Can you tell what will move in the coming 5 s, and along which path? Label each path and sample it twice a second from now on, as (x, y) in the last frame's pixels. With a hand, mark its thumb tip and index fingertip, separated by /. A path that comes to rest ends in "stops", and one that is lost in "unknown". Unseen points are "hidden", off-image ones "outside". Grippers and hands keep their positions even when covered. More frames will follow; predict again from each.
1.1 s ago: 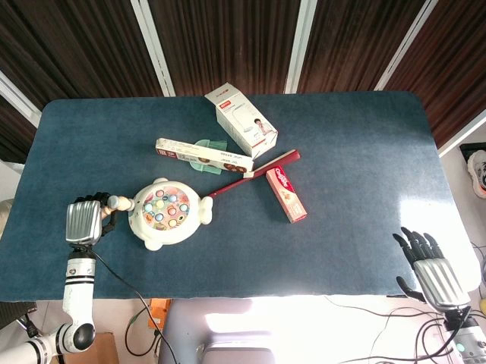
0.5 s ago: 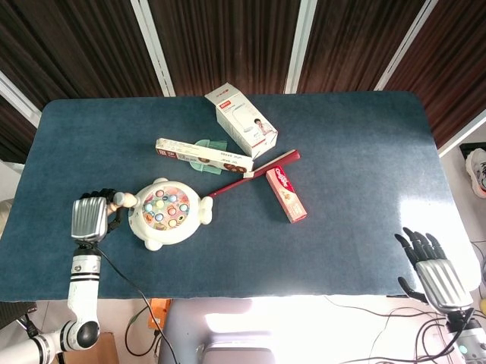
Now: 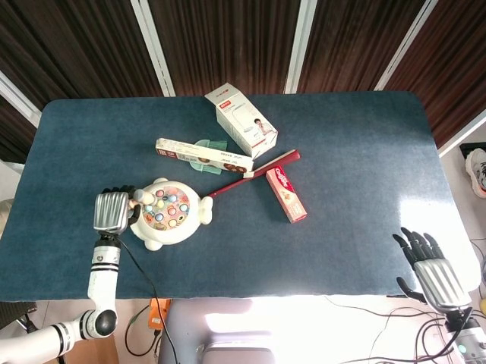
small toy hammer: (141, 199) (142, 202) (146, 200) (150, 197) (154, 198) (156, 198) (127, 208) (108, 224) (105, 229) (105, 231) (105, 234)
left robot hand: (138, 206)/(133, 190) (138, 208)/(135, 193) (142, 207)/(140, 191) (146, 203)/(144, 188) (149, 204)/(148, 189) (150, 204)/(149, 189) (122, 215)/(119, 200) (106, 229)/(101, 215) (103, 235)/(98, 221) (102, 237)/(98, 222) (100, 242)/(99, 226)

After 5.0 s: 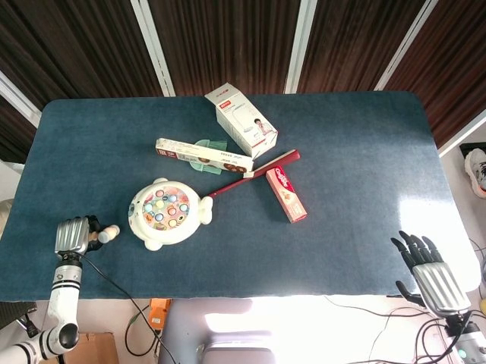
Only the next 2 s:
left robot hand: (100, 242)/(99, 226) (102, 237)/(98, 223) (102, 234)/(98, 220) (103, 235)/(100, 218) (104, 237)/(101, 215)

